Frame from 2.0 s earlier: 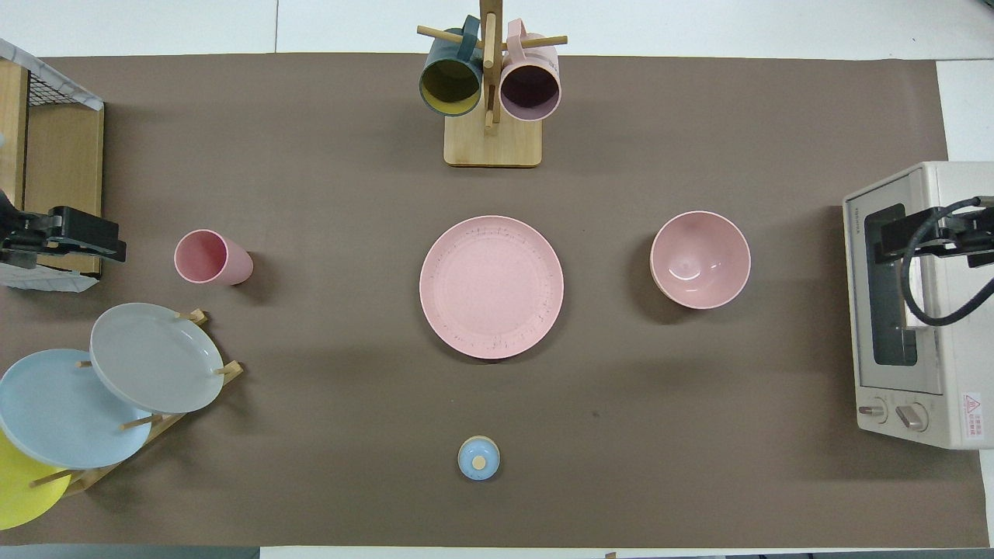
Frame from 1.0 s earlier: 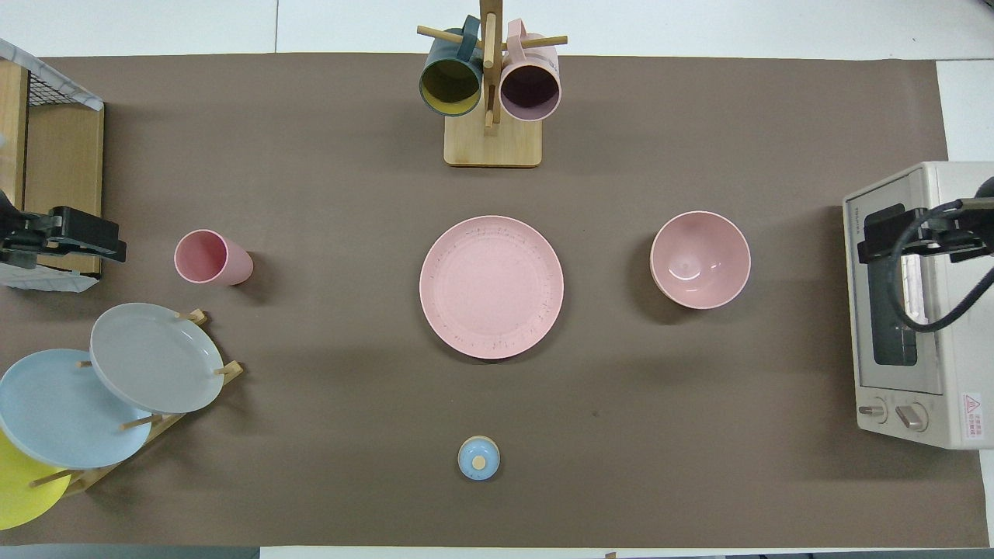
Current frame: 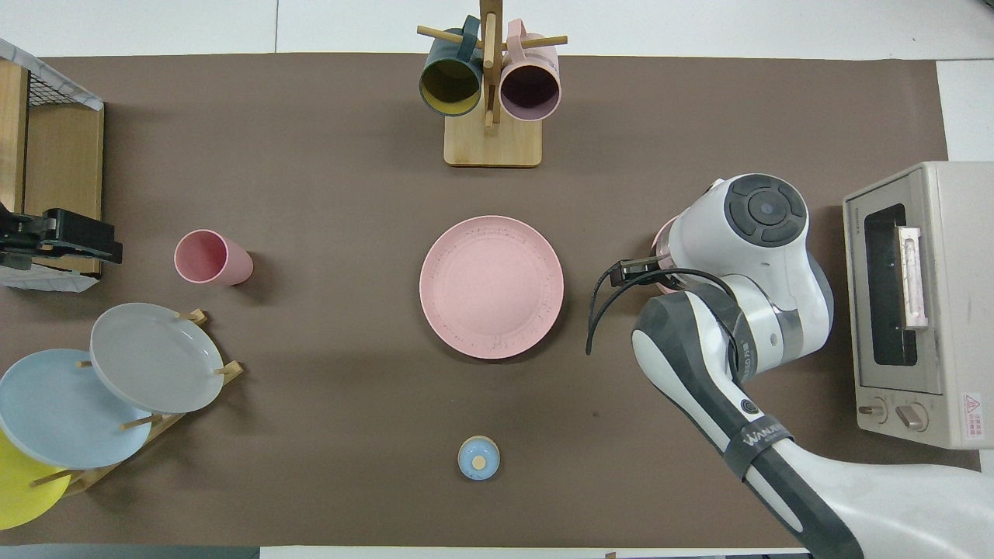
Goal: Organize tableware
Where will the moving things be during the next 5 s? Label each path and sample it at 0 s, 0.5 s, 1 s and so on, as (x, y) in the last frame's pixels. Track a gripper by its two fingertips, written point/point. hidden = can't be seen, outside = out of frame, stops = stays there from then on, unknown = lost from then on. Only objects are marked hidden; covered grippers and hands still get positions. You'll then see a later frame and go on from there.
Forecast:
pink bowl: (700, 259) (699, 259) (679, 256) hidden (500, 291) (495, 297) stops
pink cup: (213, 258) (213, 258) (213, 258) (213, 258) (213, 258) (213, 258) (213, 258) (213, 258) (250, 256) (384, 261) (478, 281)
robot's left gripper: (112, 252)/(26, 258) (118, 259)/(33, 264) (119, 267)/(34, 273) (152, 252)/(74, 257) (248, 237)/(188, 240) (255, 244)/(196, 250) (258, 255)/(212, 260) (237, 259)/(234, 259) (261, 236)/(257, 236) (453, 254)/(449, 256) (503, 270)/(499, 272)
robot's right gripper: (678, 272)/(625, 278) (666, 279)/(646, 283) (634, 275)/(631, 275) (477, 312)/(474, 312) (458, 294)/(455, 294) (452, 302)/(449, 302) (491, 273)/(446, 273) (654, 221)/(583, 219) (872, 225)/(784, 220) (910, 245)/(820, 238) (974, 248)/(883, 246)

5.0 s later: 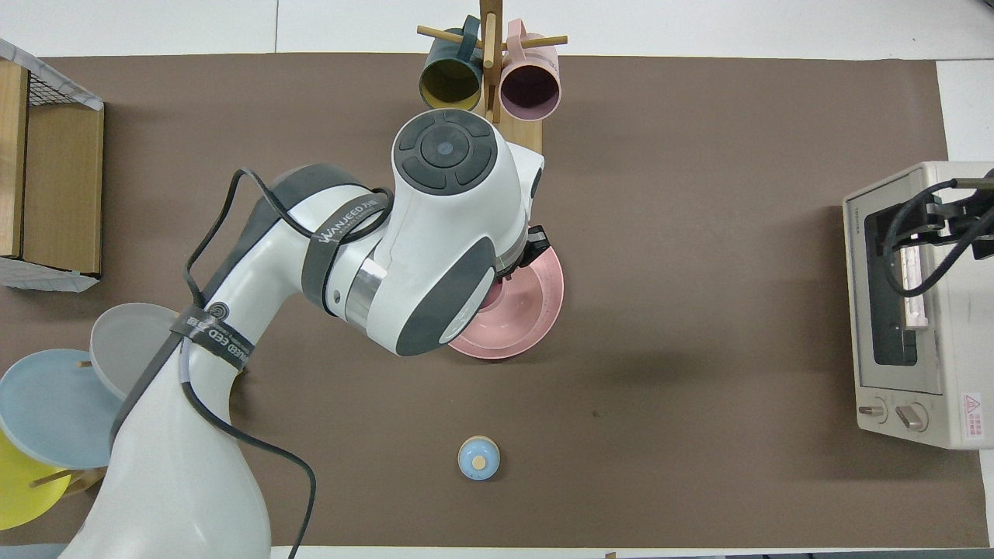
pink cup: (478, 281) (483, 287) (486, 290) (490, 295) stops
robot's left gripper: (503, 270)/(499, 272) (505, 279)/(502, 281) (507, 280)/(504, 281) (513, 286)/(510, 287) (528, 280)/(496, 294) (474, 246)/(410, 276) (189, 224)/(110, 242) (153, 239)/(73, 250) (109, 275)/(17, 285) (122, 263)/(35, 274) (121, 261)/(34, 271)
robot's right gripper: (974, 248)/(883, 246) (972, 249)/(881, 247) (975, 256)/(884, 256) outside/(906, 248) outside/(922, 251) outside/(923, 254) outside/(922, 254) outside/(914, 255) stops

